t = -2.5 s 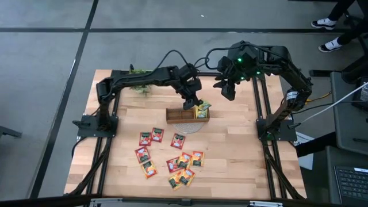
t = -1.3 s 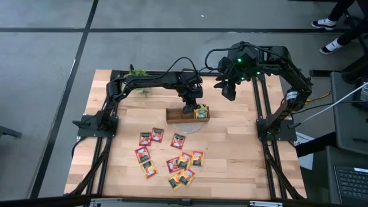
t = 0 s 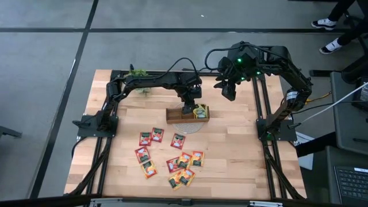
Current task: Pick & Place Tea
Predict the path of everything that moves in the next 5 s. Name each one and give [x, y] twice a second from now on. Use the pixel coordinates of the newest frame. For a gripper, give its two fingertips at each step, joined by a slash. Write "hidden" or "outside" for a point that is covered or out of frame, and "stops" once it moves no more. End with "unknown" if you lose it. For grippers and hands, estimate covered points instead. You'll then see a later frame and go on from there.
robot's left gripper: [195, 108]/[195, 108] [197, 105]/[198, 108] [196, 103]/[196, 106] [198, 106]/[198, 106] [194, 98]/[194, 98] [183, 97]/[183, 97] [178, 94]/[178, 94] [178, 96]/[178, 96] [177, 96]/[177, 96] [177, 96]/[178, 96] [177, 100]/[177, 100]
robot's right gripper: [214, 87]/[216, 81] [214, 87]/[216, 81] [214, 87]/[216, 81] [215, 95]/[215, 93] [208, 106]/[208, 106] [204, 116]/[204, 116] [202, 115]/[202, 115] [201, 116]/[201, 116] [200, 114]/[200, 114] [200, 114]/[200, 114] [199, 119]/[199, 119]

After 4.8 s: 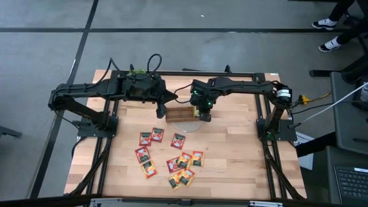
robot's left gripper: [177, 97]/[177, 97] [176, 105]/[176, 105] [171, 117]/[171, 117] [165, 125]/[165, 125] [164, 129]/[164, 129] [164, 127]/[164, 127] stops
robot's right gripper: [200, 115]/[200, 115] [200, 130]/[200, 130] [201, 145]/[201, 145] [197, 154]/[197, 154] [203, 155]/[203, 154] [203, 157]/[208, 150] [199, 158]/[205, 151] [202, 155]/[205, 152] [203, 152]/[203, 152] [200, 151]/[200, 151] [202, 159]/[206, 153]

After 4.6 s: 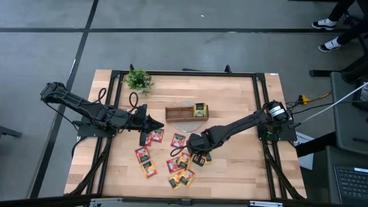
orange tea bag: [205, 158] hidden hidden [207, 156] [207, 156] hidden hidden [186, 108] stops
robot's left gripper: [164, 125]/[164, 126] [164, 125]/[164, 125] [164, 125]/[164, 125] [164, 125]/[164, 125] [165, 125]/[165, 125] [165, 125]/[165, 125] [165, 124]/[165, 126] [165, 125]/[165, 126] [159, 122]/[159, 123] [151, 115]/[150, 116] [150, 113]/[150, 114]
robot's right gripper: [200, 151]/[200, 151] [204, 158]/[208, 151] [206, 157]/[210, 149] [208, 153]/[209, 152] [206, 149]/[206, 148] [193, 137]/[193, 137] [191, 121]/[191, 121] [188, 107]/[188, 107] [185, 102]/[185, 102] stops

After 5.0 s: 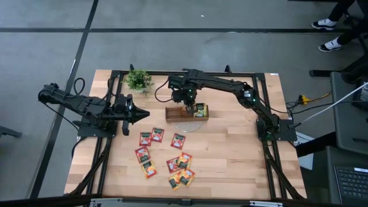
robot's left gripper: [150, 113]/[150, 114] [150, 114]/[150, 114] [150, 113]/[150, 114] [150, 115]/[150, 116] [148, 121]/[148, 122] [144, 136]/[143, 137] [142, 140]/[141, 141] [143, 136]/[143, 137] stops
robot's right gripper: [187, 103]/[187, 103] [185, 106]/[185, 101] [184, 126]/[184, 121] [185, 144]/[185, 138] [182, 166]/[185, 160] [177, 186]/[183, 179] [184, 189]/[189, 183] [187, 191]/[188, 182] [189, 191]/[189, 180] [188, 190]/[188, 178] [188, 187]/[189, 179]

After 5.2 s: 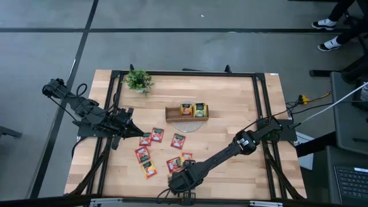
robot's right gripper: [188, 184]/[189, 182] [188, 182]/[188, 182] [190, 176]/[191, 174] [188, 180]/[190, 173] [186, 184]/[187, 174] [189, 182]/[189, 173] [189, 174]/[189, 174] [188, 174]/[188, 174] [188, 176]/[188, 174] [187, 179]/[186, 171] [192, 178]/[188, 169]

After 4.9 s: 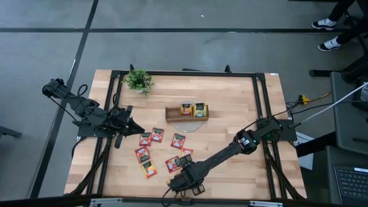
robot's right gripper: [192, 179]/[189, 170] [189, 176]/[184, 167] [190, 175]/[187, 168] [186, 173]/[186, 173] [186, 171]/[186, 171] [188, 178]/[190, 171] [186, 172]/[193, 163] [187, 174]/[193, 165] [191, 169]/[191, 169] [188, 166]/[188, 166] [183, 149]/[183, 149]

